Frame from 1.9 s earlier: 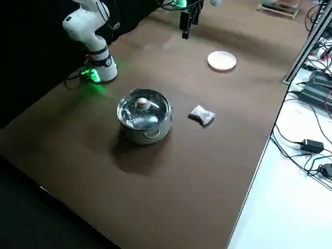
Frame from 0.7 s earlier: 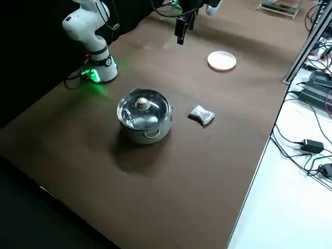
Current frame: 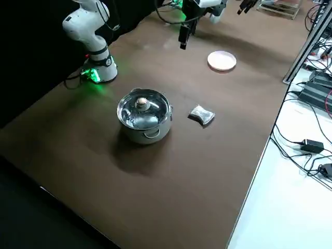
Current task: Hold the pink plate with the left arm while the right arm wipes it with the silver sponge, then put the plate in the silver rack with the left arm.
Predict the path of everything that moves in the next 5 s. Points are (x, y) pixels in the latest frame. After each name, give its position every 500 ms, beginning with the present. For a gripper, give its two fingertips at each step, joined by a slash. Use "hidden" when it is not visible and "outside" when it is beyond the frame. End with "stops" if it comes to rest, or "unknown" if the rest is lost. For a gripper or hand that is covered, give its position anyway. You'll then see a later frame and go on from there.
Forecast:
silver sponge: (202, 115) (202, 115) (202, 115) (202, 115) (202, 115) (202, 115) (202, 115) (202, 109) (202, 103) (209, 88) (216, 73)
left gripper: (183, 49)/(192, 34) (188, 81)/(197, 64) (192, 100)/(201, 83) (194, 112)/(204, 96) (194, 120)/(204, 106) (196, 121)/(203, 110) (197, 122)/(202, 113) (198, 114)/(203, 107) (199, 105)/(203, 100) (205, 91)/(209, 85) (213, 75)/(216, 70)
right gripper: (238, 15)/(245, 12) (234, 34)/(240, 31) (234, 40)/(239, 38) (232, 44)/(237, 42) (227, 48)/(233, 46) (227, 50)/(231, 48) (227, 53)/(231, 51) stops

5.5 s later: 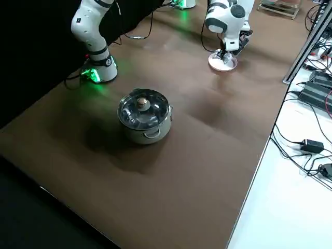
silver sponge: (224, 57) (222, 58) (221, 59) (221, 60) (223, 62) (225, 64) (223, 62) (221, 60) (220, 57) (218, 56) (206, 78)
left gripper: (220, 59)/(224, 54) (220, 60)/(223, 55) (219, 61)/(222, 57) (219, 63)/(222, 58) (220, 65)/(223, 60) (221, 67)/(224, 62) (219, 66)/(222, 61) (217, 64)/(220, 59) (215, 61)/(219, 56) (213, 60)/(217, 54) (201, 82)/(205, 76)

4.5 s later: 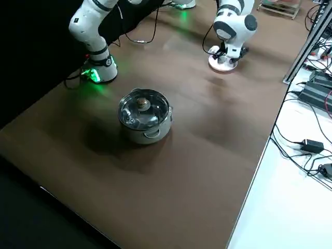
silver sponge: (218, 54) (207, 76) (198, 91) (194, 96) (189, 101) (188, 104) stops
pink plate: (223, 62) (223, 62) (223, 62) (224, 62) (224, 62) (232, 51) (245, 32) (258, 13) hidden hidden hidden
left gripper: (214, 58)/(218, 53) (202, 80)/(206, 75) (194, 96)/(198, 90) (190, 100)/(195, 94) (187, 105)/(191, 99) (190, 96)/(195, 88) (196, 77)/(202, 66) (202, 58)/(210, 44) (200, 42)/(210, 28) (193, 28)/(206, 16) (188, 28)/(201, 16)

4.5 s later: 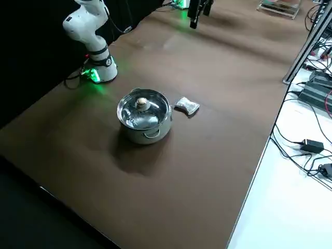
left gripper: (193, 28)/(206, 16) (189, 28)/(202, 16) (184, 28)/(197, 16) (180, 28)/(194, 16) (179, 31)/(193, 17) stops

